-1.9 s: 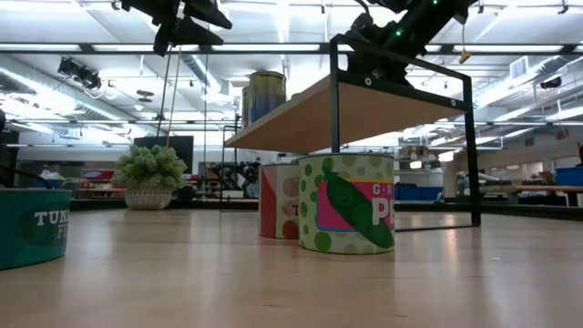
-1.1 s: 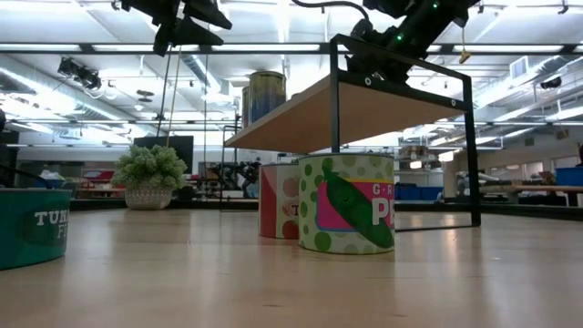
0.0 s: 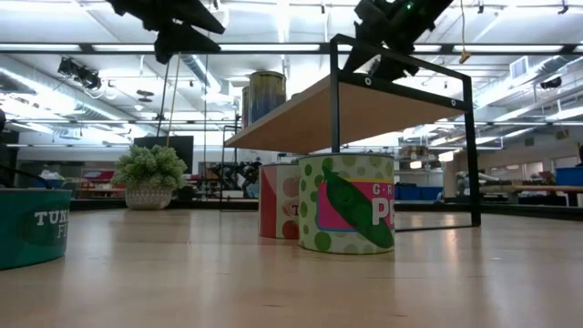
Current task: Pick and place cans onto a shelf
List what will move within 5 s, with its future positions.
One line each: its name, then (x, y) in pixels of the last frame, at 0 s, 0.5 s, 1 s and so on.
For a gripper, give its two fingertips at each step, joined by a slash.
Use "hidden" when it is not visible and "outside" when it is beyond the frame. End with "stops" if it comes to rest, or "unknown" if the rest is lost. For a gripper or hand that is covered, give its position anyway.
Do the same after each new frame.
green peas can: (346, 203) (346, 203) (346, 203) (346, 203) (346, 203) (346, 203) (166, 202) (106, 201) (106, 201) (134, 203) (173, 204)
robot's left gripper: (221, 49)/(224, 31) (203, 49)/(197, 16) (196, 52)/(179, 8) (191, 34)/outside outside outside (104, 60)/outside (74, 119)/outside (54, 197)/outside (143, 186)/(75, 155) (178, 160)/(112, 112)
robot's right gripper: (343, 75)/(363, 91) (356, 44)/(372, 68) outside/(399, 11) outside/(450, 42) outside/(515, 112) (435, 172)/(437, 190) (243, 112)/(286, 173) (475, 48)/(441, 115) outside/(483, 67) outside/(482, 64) outside/(485, 65)

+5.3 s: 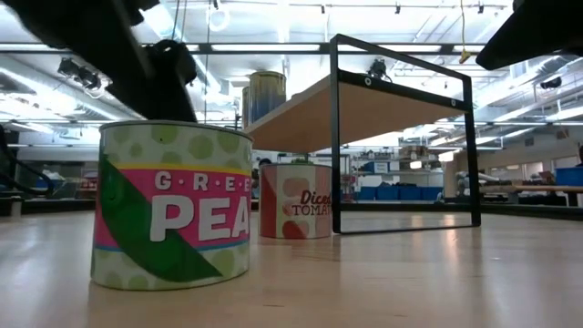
green peas can: (173, 205) (173, 205) (173, 205) (164, 205) (148, 201) (198, 138) (249, 57) (275, 76) (281, 94) stops
robot's left gripper: (194, 141)/(144, 84) (236, 139)/(230, 97) (220, 142)/(206, 117) (206, 169)/(191, 153) (183, 171)/(182, 170) (213, 128)/(214, 127) (234, 60)/(235, 58) (272, 68)/(273, 67) (265, 90)/(270, 88) (259, 90)/(275, 83) (269, 56)/(284, 50)
robot's right gripper: outside/(485, 66) outside/(483, 61) outside/(478, 59) outside/(467, 60) outside/(469, 52) outside/(485, 40) outside/(514, 38) outside/(498, 31) outside/(487, 17) stops

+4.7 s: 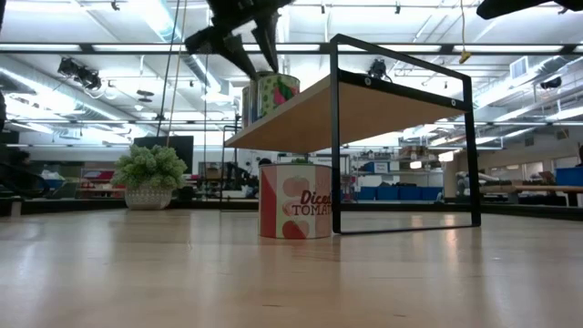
diced tomatoes can: (295, 201) (295, 201) (295, 201) (295, 201) (295, 201) (295, 201) (295, 201) (294, 201) (286, 201) (262, 199) (231, 180)
robot's left gripper: (257, 79)/(277, 71) (272, 46)/(277, 47) (278, 68)/(272, 80) (277, 75)/(273, 88) (256, 56)/(242, 45) (234, 148)/(231, 128) (248, 164)/(258, 145) (263, 170)/(283, 157) (269, 190)/(282, 182) (251, 187)/(252, 187) (238, 164)/(239, 164)
robot's right gripper: outside/(484, 16) outside/(485, 17) outside/(473, 28) outside/(465, 33) outside/(466, 33) outside/(460, 29) outside/(456, 25) outside/(453, 24) stops

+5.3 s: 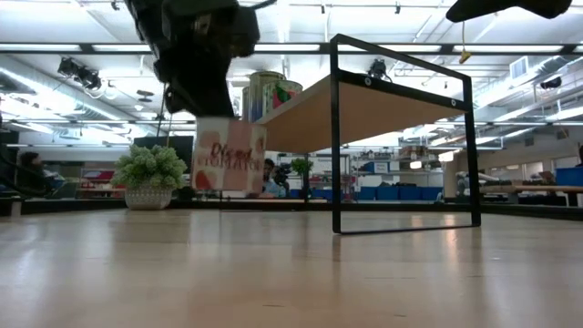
diced tomatoes can: (229, 157) (240, 72) (266, 23) (287, 6) (329, 8) (369, 14) (386, 40) (373, 71) (365, 82) stops
robot's left gripper: (235, 140)/(235, 140) (239, 72)/(239, 71) (258, 24)/(259, 24) (273, 7)/(273, 7) (319, 18)/(319, 18) (350, 11)/(351, 11) (372, 40)/(372, 40) (358, 71)/(358, 71) (347, 84)/(350, 82) (347, 82)/(348, 82) (342, 81)/(343, 81)
robot's right gripper: outside/(452, 20) outside/(451, 20) outside outside outside outside outside outside outside outside outside

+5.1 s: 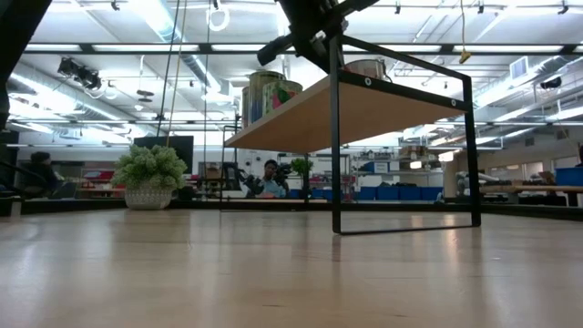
diced tomatoes can: (363, 82) (359, 85) (359, 85) (359, 85) (359, 85) (359, 85) (359, 85) (361, 85) (363, 85) (374, 87) (390, 90)
robot's left gripper: (341, 81)/(343, 81) (336, 83)/(348, 77) (349, 59)/(358, 52) (331, 63)/(335, 62) (322, 71)/(325, 71) (324, 74)/(326, 74) (331, 83)/(333, 83) (333, 79)/(334, 79) (331, 74)/(332, 74) (350, 73)/(352, 72) (369, 74)/(371, 74)
robot's right gripper: outside outside outside (438, 9)/(426, 35) (400, 47)/(398, 62) (386, 80)/(387, 80) (382, 80)/(384, 78) (381, 83)/(385, 78) (401, 62)/(402, 63) (408, 48)/(405, 53) (415, 69)/(413, 71)

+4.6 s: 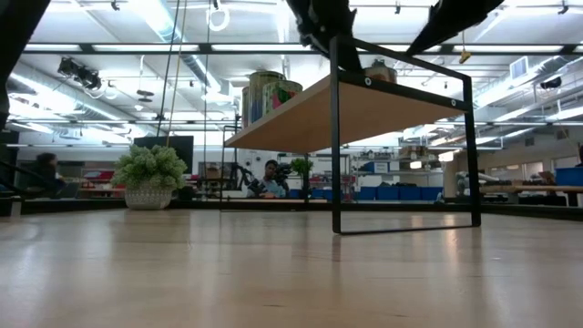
diced tomatoes can: (377, 87) (393, 91) (392, 91) (384, 95) hidden hidden hidden hidden hidden hidden hidden
robot's left gripper: (357, 73)/(359, 72) (369, 74)/(371, 74) (367, 70)/(370, 69) (361, 59)/(363, 58) (341, 61)/(343, 61) (332, 61)/(333, 61) (322, 46)/(324, 46) (323, 44)/(324, 44) (267, 12)/(266, 7) outside outside
robot's right gripper: (410, 51)/(407, 55) (416, 72)/(413, 74) (410, 92)/(409, 90) (403, 94)/(404, 90) (401, 92)/(402, 89) (393, 87)/(393, 82) (385, 90)/(386, 84) (384, 88)/(385, 83) (404, 47)/(399, 49) (415, 27)/(412, 36) (411, 25)/(409, 36)

